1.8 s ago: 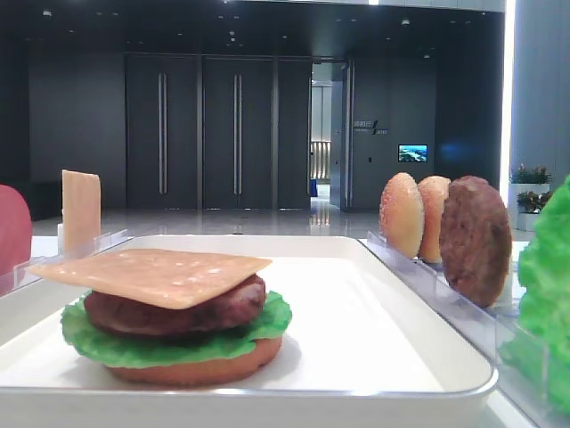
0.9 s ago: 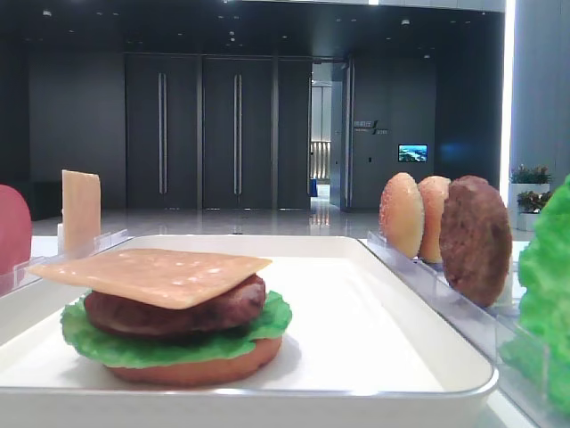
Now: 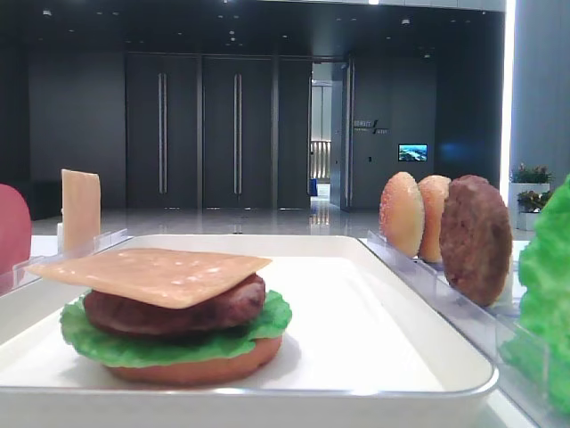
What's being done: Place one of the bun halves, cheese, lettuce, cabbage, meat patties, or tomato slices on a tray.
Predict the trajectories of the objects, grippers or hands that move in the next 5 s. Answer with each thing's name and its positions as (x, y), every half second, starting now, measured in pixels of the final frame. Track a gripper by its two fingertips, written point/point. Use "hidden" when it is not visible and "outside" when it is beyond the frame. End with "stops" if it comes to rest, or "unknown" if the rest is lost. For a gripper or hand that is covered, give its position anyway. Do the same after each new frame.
robot's right gripper: outside outside outside outside (493, 19)/(540, 23) (402, 61)/(444, 67) (386, 94)/(425, 98) (380, 118)/(418, 122) (374, 142)/(412, 146) (371, 162)/(409, 165) (370, 171)/(408, 174)

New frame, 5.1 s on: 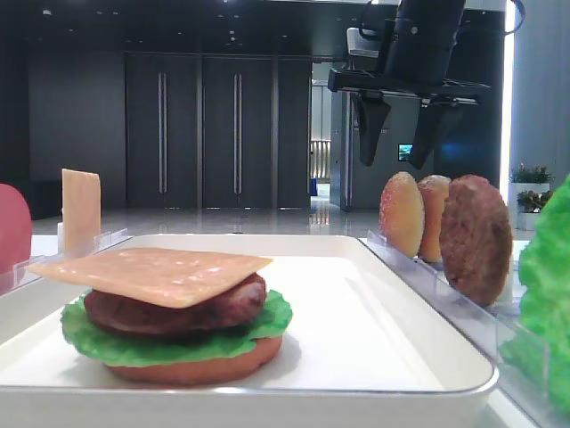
sesame top bun half: (402, 216) (402, 216) (402, 216) (401, 216) (403, 216) (406, 204) (409, 170) (404, 125) (384, 75) (366, 36) (334, 27)
robot's right gripper: (371, 171)/(408, 174) (373, 186)/(411, 188) (372, 190)/(409, 192) (382, 194)/(404, 195) (390, 197)/(403, 197) (396, 189)/(409, 189) (396, 146)/(408, 147) (386, 101)/(397, 102) (364, 45)/(374, 47) outside/(353, 3) outside

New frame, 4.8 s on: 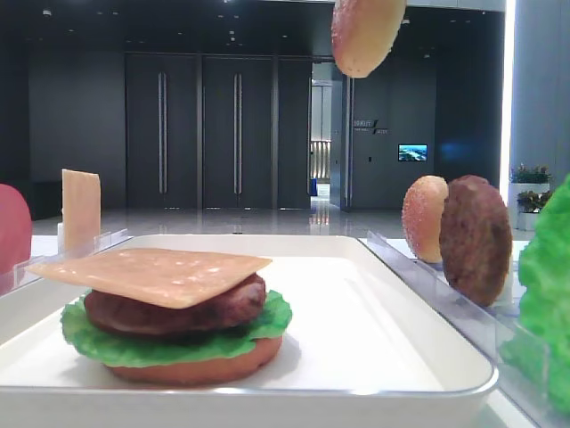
sesame top bun half: (369, 25) (297, 28) (176, 15) hidden hidden (73, 71) (93, 104) (129, 162) (146, 191) (159, 194) (162, 193)
robot's right gripper: outside outside outside outside outside outside (152, 49)/(159, 66) (168, 105)/(174, 119) (165, 122)/(171, 137) (183, 129)/(189, 142) (185, 129)/(190, 143)

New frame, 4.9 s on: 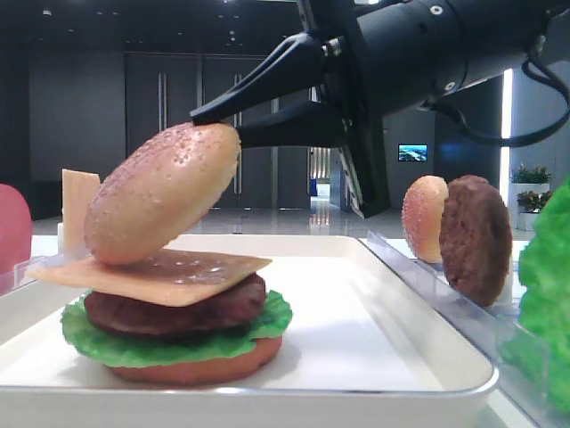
sesame top bun half: (162, 193) (163, 199) (168, 213) (178, 226) (184, 243) stops
robot's right gripper: (185, 129)/(190, 143) (184, 127)/(194, 150) (184, 128)/(212, 186) (196, 150)/(232, 213) (241, 129)/(284, 182) (299, 91)/(346, 133) (397, 80)/(447, 102) outside outside outside outside

